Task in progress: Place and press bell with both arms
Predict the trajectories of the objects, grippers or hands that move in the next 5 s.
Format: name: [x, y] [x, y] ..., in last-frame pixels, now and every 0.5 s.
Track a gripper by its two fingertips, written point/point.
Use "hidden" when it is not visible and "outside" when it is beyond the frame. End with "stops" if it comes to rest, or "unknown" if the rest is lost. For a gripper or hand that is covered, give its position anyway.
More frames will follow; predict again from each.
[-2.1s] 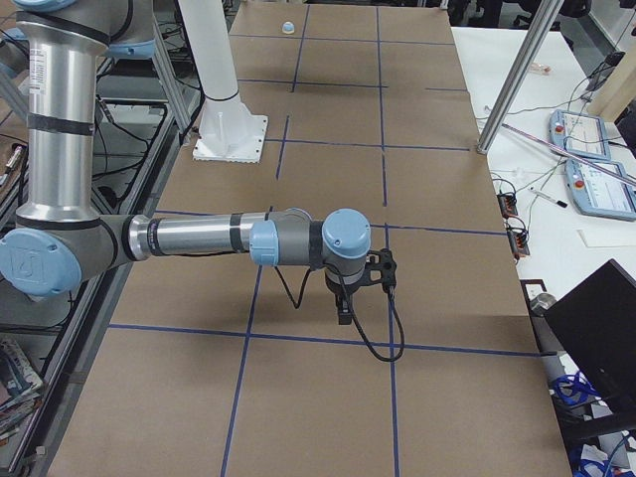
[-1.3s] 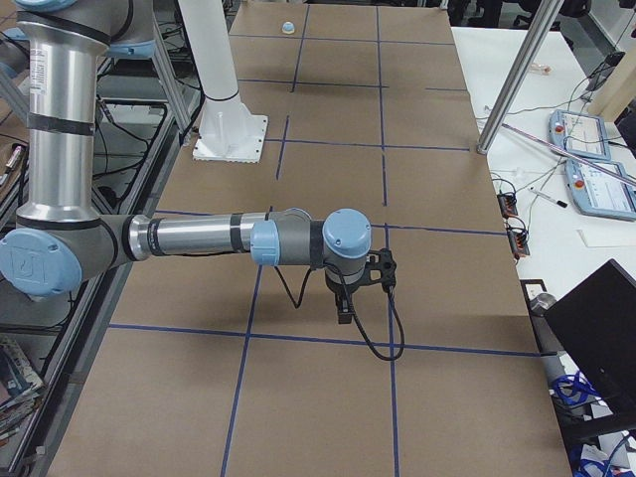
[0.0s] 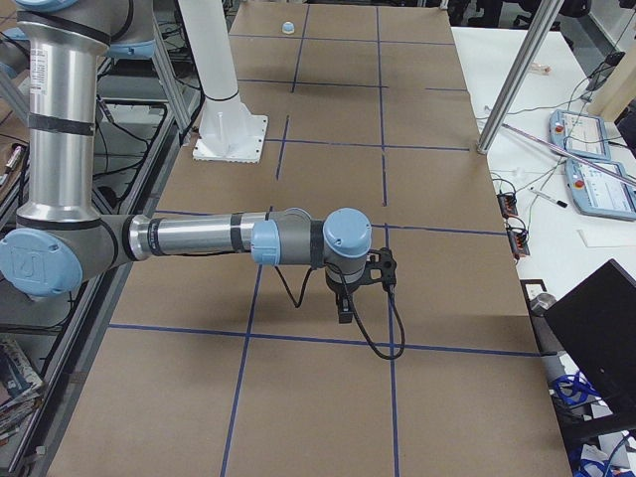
robot's left gripper: outside/[335, 0] [332, 4]/[328, 11] [320, 10]/[316, 18] [311, 20]/[308, 29] [298, 22]/[294, 31] [292, 24]/[287, 32] [290, 25]/[284, 34] stops

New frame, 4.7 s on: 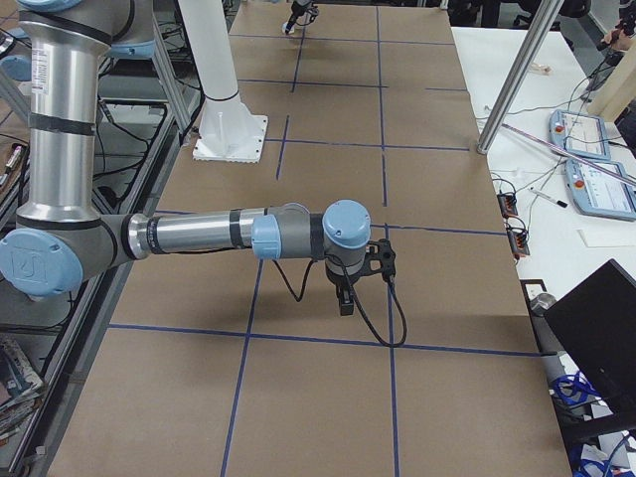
small blue and white bell: [288, 28] [293, 31] [298, 35] [306, 41] [316, 50] [331, 83] [346, 116] [353, 132] [356, 136] [359, 140] hidden
robot's left gripper: [290, 28]/[285, 36] [290, 33]/[286, 38] [300, 40]/[296, 44] [313, 49]/[311, 53] [331, 63]/[330, 67] [341, 91]/[341, 97] [349, 121]/[351, 130] [352, 136]/[354, 146] [356, 139]/[358, 150] [359, 137]/[360, 149] [365, 122]/[368, 135]
robot's right gripper: [340, 274]/[344, 308] [339, 270]/[344, 304] [338, 267]/[343, 301] [338, 267]/[343, 301] [338, 267]/[343, 301] [338, 266]/[343, 300] [337, 264]/[343, 298] [337, 263]/[343, 296] [336, 262]/[342, 295] [337, 259]/[343, 291] [339, 254]/[347, 286]

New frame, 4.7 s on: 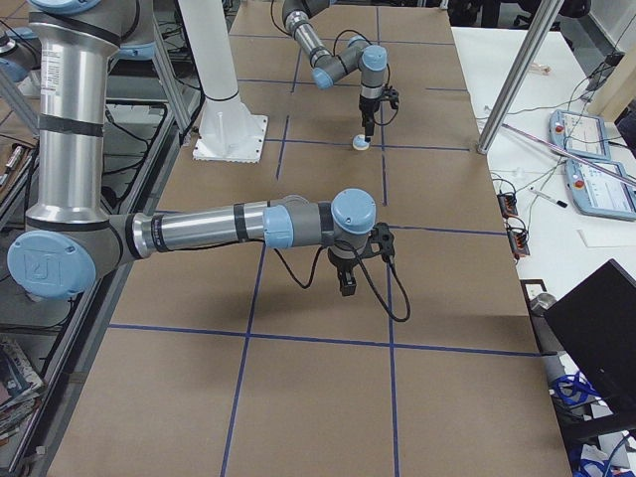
robot's left gripper: [362, 130]/[365, 144] [366, 108]/[369, 119] [365, 77]/[366, 86] [359, 54]/[358, 62] [354, 46]/[353, 55] stops
robot's right gripper: [337, 257]/[344, 289] [346, 245]/[353, 276] [364, 201]/[366, 228] [366, 146]/[363, 168] [356, 129]/[354, 135] [354, 130]/[354, 130] [358, 135]/[358, 135] [362, 135]/[362, 135] [362, 138]/[362, 138] [365, 134]/[365, 134] [370, 143]/[370, 144]

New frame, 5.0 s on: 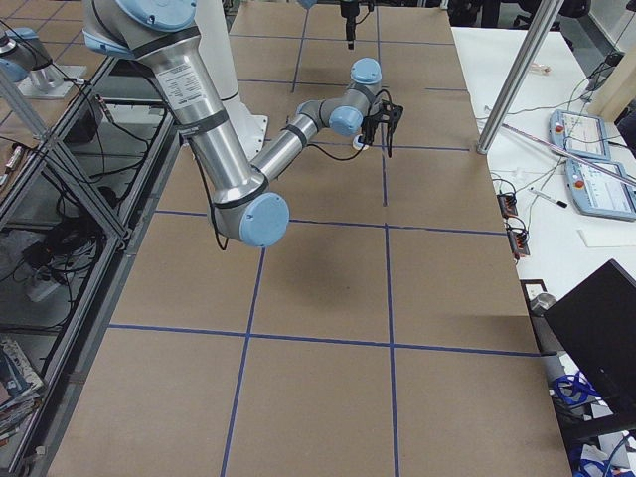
robot's left gripper: [352, 43]/[350, 52] [352, 34]/[349, 44] [352, 15]/[346, 25] outside/[342, 5] outside/[339, 1] outside stops
robot's right gripper: [370, 144]/[369, 146] [368, 173]/[362, 195] [357, 217]/[354, 247] [337, 261]/[339, 295] [323, 281]/[328, 317] stops

